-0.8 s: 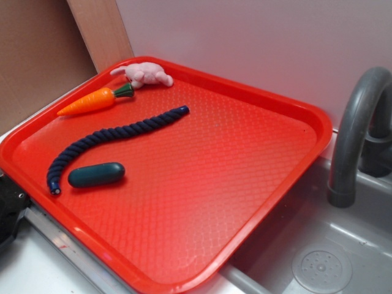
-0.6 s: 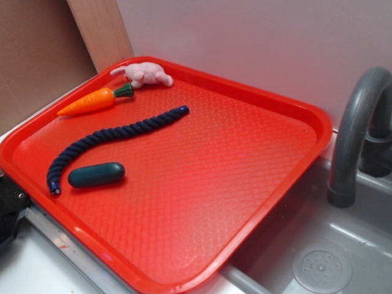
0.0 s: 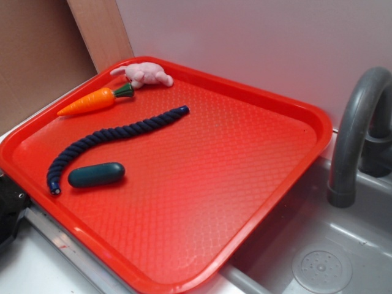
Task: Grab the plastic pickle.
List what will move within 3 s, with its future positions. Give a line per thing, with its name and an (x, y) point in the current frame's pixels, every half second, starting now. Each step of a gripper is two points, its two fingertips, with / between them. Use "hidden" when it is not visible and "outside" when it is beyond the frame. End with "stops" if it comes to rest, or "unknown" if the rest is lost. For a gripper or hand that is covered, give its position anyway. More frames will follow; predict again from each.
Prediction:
dark green plastic pickle: (97, 175) (97, 175) hidden hidden hidden hidden (7, 92)
robot's right gripper: outside outside (76, 92)/(50, 123) (118, 161)/(90, 190) (120, 188)/(101, 211) (104, 180)/(88, 200) (45, 83)/(41, 97)

